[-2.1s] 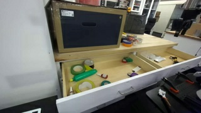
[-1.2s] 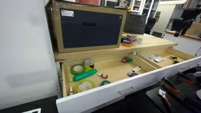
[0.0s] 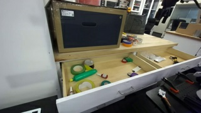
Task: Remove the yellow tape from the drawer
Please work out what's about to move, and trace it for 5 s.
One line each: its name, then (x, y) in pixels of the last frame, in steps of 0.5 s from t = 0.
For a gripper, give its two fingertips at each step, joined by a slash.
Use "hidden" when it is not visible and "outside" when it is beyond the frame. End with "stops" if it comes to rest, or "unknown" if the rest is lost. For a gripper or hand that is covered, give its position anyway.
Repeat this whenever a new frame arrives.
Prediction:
gripper: (162, 23)/(156, 25) (147, 26)/(141, 28) (135, 30)/(129, 33) (129, 36)/(122, 39) (125, 37)/(117, 40) (125, 37)/(117, 40) (121, 45)/(112, 48) (111, 60)/(101, 62) (105, 65)/(95, 69) (99, 68)/(90, 72) (94, 72)/(86, 77)

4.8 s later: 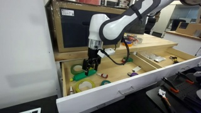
yellow and black striped tape roll: (85, 87) (85, 87) (85, 87) (85, 87) (85, 87) (85, 87) (85, 87) (85, 88) (84, 86) (89, 79) (100, 72)
gripper: (95, 70)/(87, 75) (94, 76)/(86, 82) (98, 75)/(91, 83) (99, 74)/(94, 81) (93, 75)/(86, 82) (93, 78)/(87, 86) (92, 80)/(88, 87) (89, 82)/(88, 84) (89, 80)/(87, 82) (93, 72)/(92, 74) (103, 65)/(102, 67)

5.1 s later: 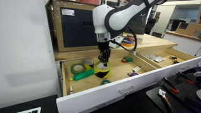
yellow and black striped tape roll: (102, 70) (114, 66) (122, 65) (131, 62) (137, 56) (138, 51) (139, 49) (140, 48) (145, 41) (147, 35) (147, 30)
gripper: (106, 64)/(105, 66) (118, 61)/(116, 63) (125, 60)/(124, 62) (135, 59)/(134, 60) (143, 52)/(141, 53) (145, 49)/(142, 49) (145, 48)/(142, 48) (145, 48)/(143, 48) (152, 42)/(150, 42) (154, 37)/(152, 36) (153, 33)/(150, 32)

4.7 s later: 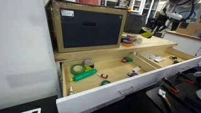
yellow and black striped tape roll: (147, 33) (147, 28) (148, 24) (152, 23) (154, 25) (155, 27) (156, 29) (157, 31) (153, 31) (148, 33) (144, 35)
gripper: (153, 35)/(150, 34) (154, 31)/(152, 30) (155, 25)/(152, 24) (159, 24)/(156, 23) (163, 26)/(160, 26) (160, 27)/(158, 27) (161, 29)/(158, 29) (165, 31)/(162, 31) (161, 32)/(159, 32) (153, 32)/(151, 32) (149, 37)/(147, 37)

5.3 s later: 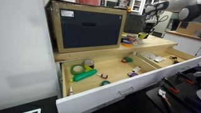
gripper: (148, 36)/(146, 36) (148, 36)/(146, 36) (149, 36)/(145, 36) (151, 31)/(144, 30) (152, 26)/(144, 26) (151, 26)/(143, 26) (152, 26)/(144, 26) (152, 25)/(144, 26) (157, 15)/(149, 15) outside outside

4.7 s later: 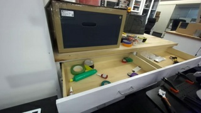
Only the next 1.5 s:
gripper: outside outside (165, 9)/(157, 7) (157, 10)/(150, 9)

